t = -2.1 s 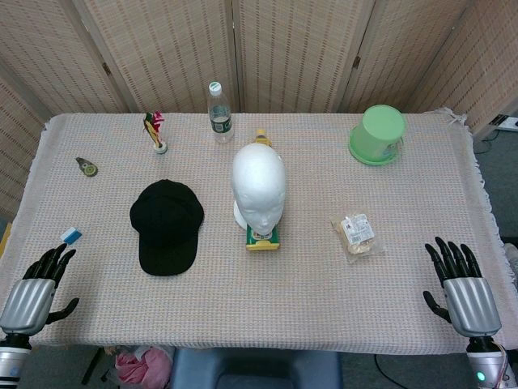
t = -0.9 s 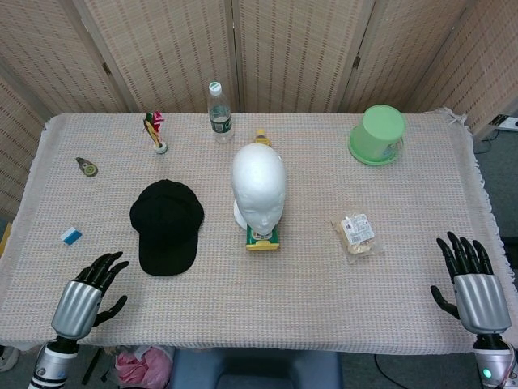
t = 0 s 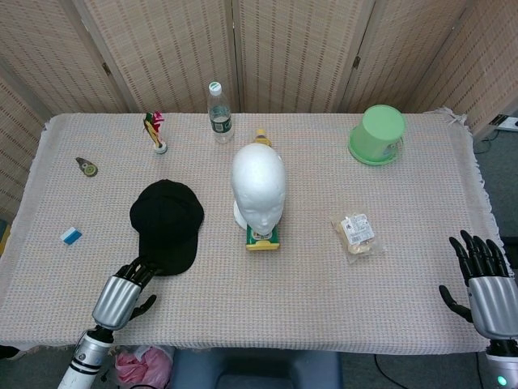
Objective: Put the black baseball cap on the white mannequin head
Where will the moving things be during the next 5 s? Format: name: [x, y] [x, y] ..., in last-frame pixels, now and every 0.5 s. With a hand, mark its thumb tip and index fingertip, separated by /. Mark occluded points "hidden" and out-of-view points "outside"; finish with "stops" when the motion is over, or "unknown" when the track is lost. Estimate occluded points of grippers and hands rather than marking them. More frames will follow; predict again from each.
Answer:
black baseball cap: [167, 226] [167, 226] [167, 226] [167, 226] [167, 226] [167, 226] [167, 226] [166, 223] [162, 218] [155, 212] [150, 211]
left robot hand: [155, 296]/[163, 269] [162, 294]/[168, 269] [169, 290]/[175, 267] [168, 285]/[172, 262] [165, 280]/[166, 258] [164, 275]/[164, 256] [164, 272]/[163, 255] [161, 267]/[160, 254] [154, 261]/[152, 251] [137, 251]/[136, 244] [125, 245]/[122, 238]
right robot hand: [441, 286]/[451, 238] [446, 294]/[457, 245] [446, 294]/[458, 245] [447, 294]/[459, 245] [446, 295]/[457, 246] [446, 295]/[457, 246] [446, 294]/[457, 245] [445, 295]/[456, 245] [443, 296]/[454, 246] stops

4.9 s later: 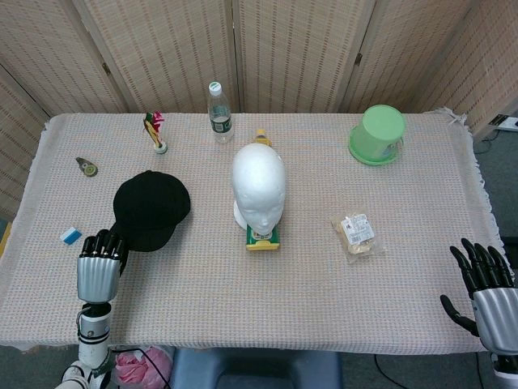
black baseball cap: [151, 211] [144, 211] [127, 199] [123, 180] [124, 160] [140, 141] [161, 117] [182, 105] [217, 112] [236, 117] [257, 130]
left robot hand: [126, 246]/[123, 238] [116, 242]/[112, 235] [97, 224]/[92, 217] [91, 208]/[85, 199] [90, 188]/[83, 178] [107, 167]/[101, 156] [130, 140]/[127, 127] [155, 125]/[155, 112] [198, 128]/[202, 115] [226, 131]/[230, 118] [253, 142]/[257, 130]
right robot hand: [442, 296]/[451, 247] [441, 297]/[450, 247] [441, 296]/[450, 247] [443, 295]/[452, 247] [445, 294]/[457, 245] [452, 289]/[467, 239] [455, 283]/[471, 233] [462, 278]/[482, 228] [460, 280]/[476, 229] stops

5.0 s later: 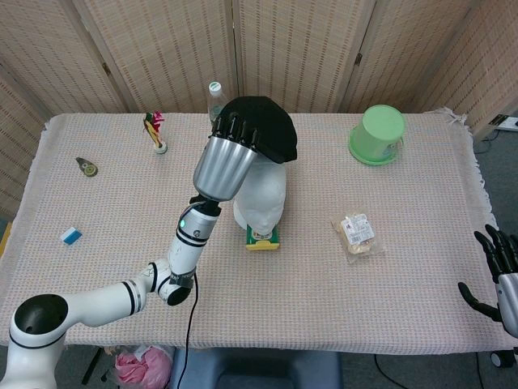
black baseball cap: [257, 130] [258, 144] [259, 160] [264, 175] [266, 189] [259, 193] stops
left robot hand: [253, 142]/[257, 130] [259, 163]/[264, 152] [265, 188]/[269, 177] [272, 215]/[278, 206] [276, 234]/[281, 227] [277, 239]/[283, 230] [269, 240]/[277, 220] [236, 228]/[244, 201] [192, 213]/[201, 179] [138, 206]/[132, 164] [93, 235]/[70, 185]
right robot hand: [460, 284]/[475, 232] [456, 288]/[470, 237] [454, 293]/[468, 242] [455, 295]/[469, 244] [456, 295]/[470, 245] [458, 296]/[473, 245] [457, 296]/[473, 245] [458, 294]/[473, 243] [456, 289]/[471, 240] [453, 284]/[466, 235] [449, 282]/[460, 233]

